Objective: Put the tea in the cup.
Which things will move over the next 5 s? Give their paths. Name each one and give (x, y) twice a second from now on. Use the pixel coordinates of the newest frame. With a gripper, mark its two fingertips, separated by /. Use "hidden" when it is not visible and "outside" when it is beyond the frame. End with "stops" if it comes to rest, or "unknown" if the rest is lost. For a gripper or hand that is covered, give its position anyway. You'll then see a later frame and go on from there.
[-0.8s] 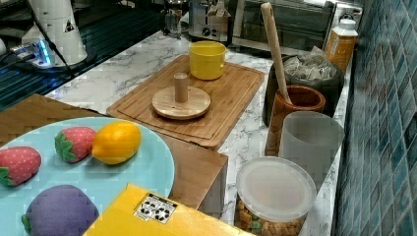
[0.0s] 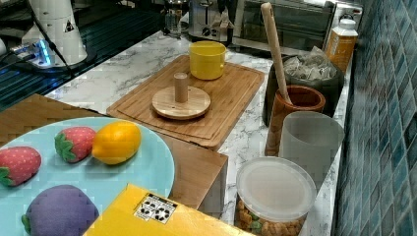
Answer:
tea bag: (224, 22) (215, 25) (209, 27) hidden hidden hidden hidden hidden hidden hidden hidden
black robot gripper: (220, 11)/(224, 12) (211, 15)/(216, 15) (204, 16)/(213, 17) (198, 13)/(218, 16) (192, 10)/(223, 15) (190, 12)/(223, 17) (191, 17)/(221, 21) (191, 22)/(219, 25) (191, 25)/(218, 27) stops

